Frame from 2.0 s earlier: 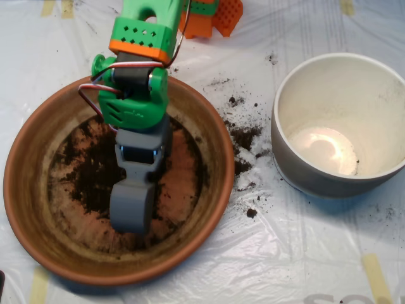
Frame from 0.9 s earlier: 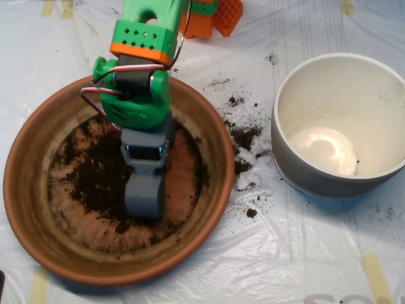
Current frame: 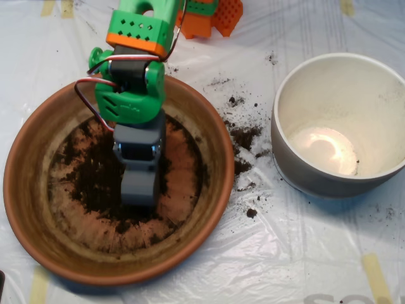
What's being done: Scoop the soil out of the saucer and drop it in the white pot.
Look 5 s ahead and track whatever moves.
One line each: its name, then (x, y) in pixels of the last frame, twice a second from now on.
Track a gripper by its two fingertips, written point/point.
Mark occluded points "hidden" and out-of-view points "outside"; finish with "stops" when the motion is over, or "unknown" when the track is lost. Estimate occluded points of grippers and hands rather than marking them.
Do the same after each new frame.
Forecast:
gripper: (141, 189)/(145, 165) (142, 189)/(142, 187) (159, 190)/(159, 188) (189, 165)/(188, 163) (268, 135)/(266, 134) (371, 136)/(369, 136) (374, 128)/(327, 113) (364, 124)/(318, 109) (342, 125)/(298, 109) (236, 149)/(216, 124) (166, 161)/(169, 125)

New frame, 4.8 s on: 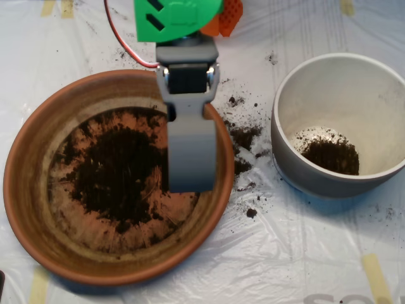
gripper: (183, 156)/(178, 126) (151, 165)/(161, 126) (145, 161)/(156, 120) (136, 149)/(153, 97) (130, 164)/(146, 109) (131, 168)/(142, 118) (120, 175)/(125, 156) (122, 170)/(122, 169) (131, 175)/(132, 174) (165, 153)/(165, 152) (240, 121)/(239, 120)

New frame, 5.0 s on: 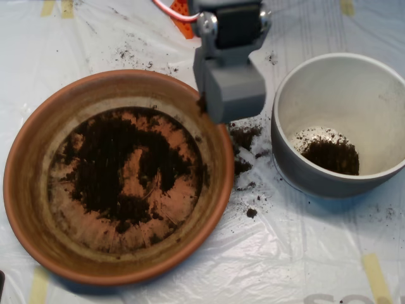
gripper: (240, 121)/(239, 120) (357, 130)/(356, 130) (355, 124)/(317, 109) (344, 122)/(301, 106) (339, 106)/(298, 95) (216, 143)/(203, 115) (127, 152)/(145, 119) (116, 148)/(139, 115) (119, 142)/(148, 100) (111, 150)/(141, 103) (112, 154)/(136, 105)

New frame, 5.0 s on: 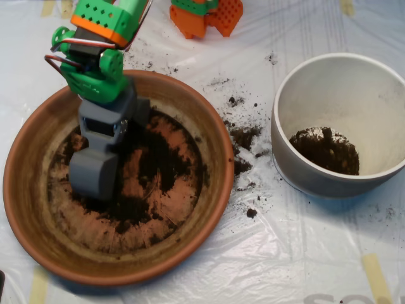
gripper: (112, 154)/(136, 105) (99, 161)/(114, 133) (102, 162)/(104, 157) (122, 163)/(123, 163) (131, 161)/(131, 161) (210, 133)/(210, 132) (328, 129)/(328, 128) (364, 129)/(334, 117) (354, 124)/(305, 104) (339, 116)/(297, 101) (182, 164)/(182, 130)

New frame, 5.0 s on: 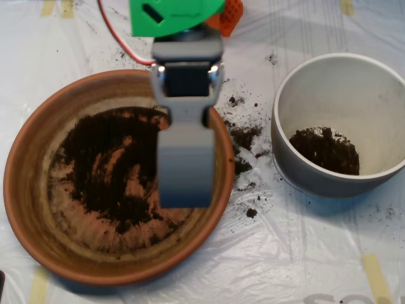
gripper: (182, 164)/(182, 130) (78, 194)/(106, 152) (106, 196)/(132, 148) (110, 184)/(138, 133) (121, 148)/(151, 109) (85, 127)/(126, 95) (74, 124)/(118, 101) (90, 144)/(128, 110) (95, 147)/(123, 112) (83, 146)/(89, 140) (115, 146)/(115, 145)

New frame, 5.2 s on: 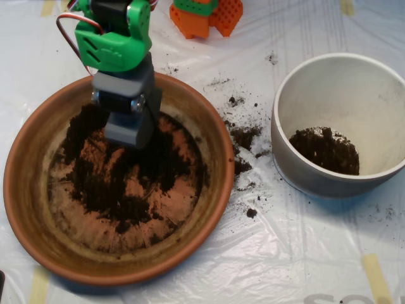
gripper: (127, 149)/(128, 148) (192, 144)/(192, 143) (285, 121)/(284, 120) (356, 107)/(331, 98) (348, 108)/(301, 89) (309, 104)/(268, 82) (190, 130)/(189, 94) (134, 136)/(157, 90) (141, 139)/(163, 76) (129, 153)/(149, 85) (126, 167)/(141, 112)

